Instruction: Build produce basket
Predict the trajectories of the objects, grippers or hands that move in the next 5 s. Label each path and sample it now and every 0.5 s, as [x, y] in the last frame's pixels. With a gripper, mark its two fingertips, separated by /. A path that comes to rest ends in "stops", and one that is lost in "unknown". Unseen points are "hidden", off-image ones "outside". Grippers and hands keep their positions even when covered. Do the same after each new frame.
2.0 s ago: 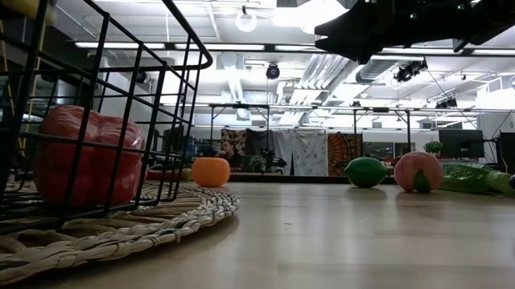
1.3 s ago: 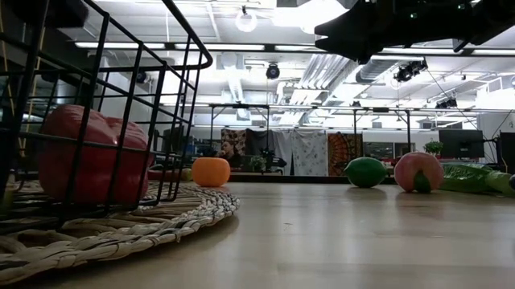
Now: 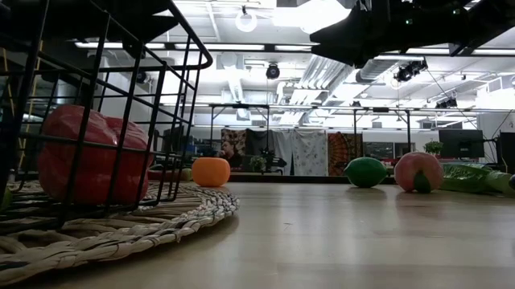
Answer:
green lime: [365, 173] [365, 173] [365, 173] [365, 173] [365, 172] [362, 172] [349, 171] [340, 172] [346, 172] [351, 172] [351, 172]
robot's right gripper: [309, 38]/[311, 50] [309, 39]/[311, 52] [328, 109]/[344, 113] [355, 136]/[364, 132] [371, 166]/[369, 159] [363, 168]/[363, 160] [368, 148]/[368, 145] [343, 93]/[344, 93] [344, 125]/[362, 124] [336, 133]/[362, 139] [346, 150]/[372, 160]

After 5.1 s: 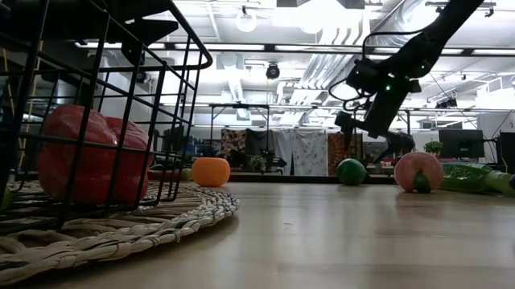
green lime: [351, 172] [349, 172] [344, 160] [317, 105] [288, 37] [283, 27] [282, 26] [273, 21] [255, 20] [247, 14] [248, 8]
robot's left gripper: [181, 11]/outside [181, 13]/outside [181, 15]/outside [181, 15]/outside [187, 10]/outside [197, 14]/outside [226, 14]/outside [234, 29]/[232, 9] [234, 13]/outside outside outside
robot's right gripper: [345, 151]/[371, 162] [334, 167]/[360, 177] [337, 165]/[358, 172] [300, 98]/[313, 107] [282, 12]/[285, 33] [277, 14]/[280, 31] [277, 11]/[279, 29] [278, 0]/[275, 23] [244, 5]/[245, 27] outside/[239, 7] outside/[238, 6]

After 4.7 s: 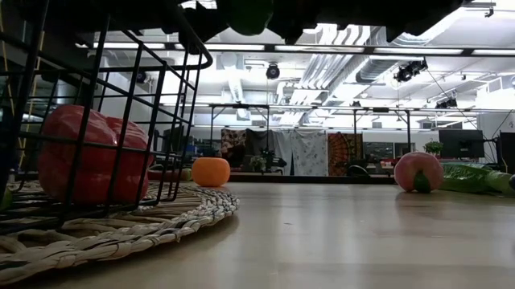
green lime: [248, 9] [248, 8] [249, 10] [252, 16] [253, 25] [220, 22] [186, 11] [165, 0] [167, 0] hidden hidden
robot's left gripper: [246, 4]/outside outside [245, 2]/outside [245, 4]/outside [246, 12]/outside [221, 14]/outside outside outside outside outside outside
robot's right gripper: outside/[238, 7] outside/[239, 7] outside/[239, 11] outside/[240, 16] outside/[243, 22] outside/[258, 16] outside/[284, 26] outside/[317, 12] outside/[316, 12] outside/[316, 18] outside/[316, 24]

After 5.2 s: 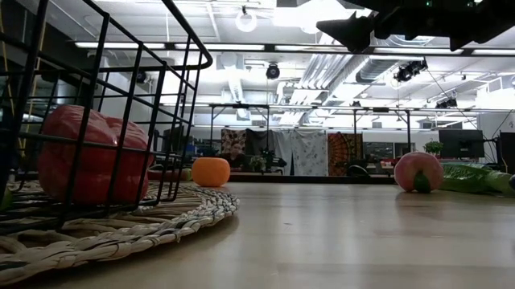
green lime: hidden [18, 34] [8, 111] [4, 116] [0, 122] [0, 143] stops
robot's left gripper: outside [46, 18]/outside [35, 92]/outside [37, 108]/outside [16, 99]/outside [39, 91]/outside [51, 65]/outside outside [196, 12]/outside [192, 24]/[183, 2] [192, 24]/[183, 3]
robot's right gripper: outside/[316, 25] outside/[316, 26] outside/[316, 27] outside/[316, 28] outside/[316, 28] outside/[316, 28] outside/[316, 28] [332, 1]/[316, 28] [333, 5]/[316, 31] [332, 1]/[316, 30] [333, 6]/[316, 35]

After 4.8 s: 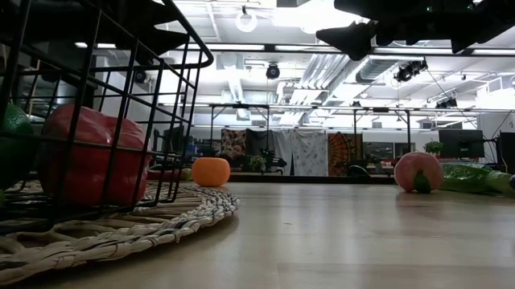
robot's left gripper: [192, 24]/[183, 3] [192, 24]/[183, 3] [191, 32]/[185, 9] [148, 107]/[167, 101] [104, 128]/[130, 129] [101, 140]/[130, 141] [104, 142]/[128, 148] [126, 141]/[142, 149] [121, 134]/[143, 139] [113, 129]/[141, 129] [102, 149]/[132, 153]

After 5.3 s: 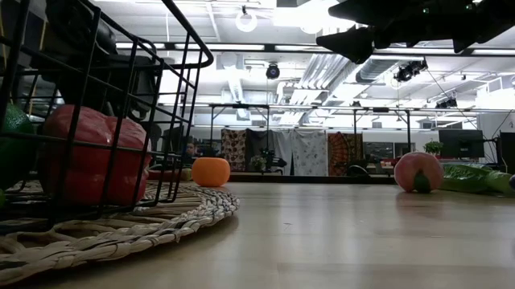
red-orange mango: hidden hidden hidden [165, 69] [188, 30] [187, 23] [187, 24] [186, 21] [185, 19] hidden [10, 51]
robot's left gripper: [103, 152]/[132, 157] [104, 153]/[131, 158] [127, 129]/[149, 134] [179, 47]/[190, 45] [199, 16]/outside [199, 12]/outside [199, 12]/outside [199, 12]/outside outside outside outside

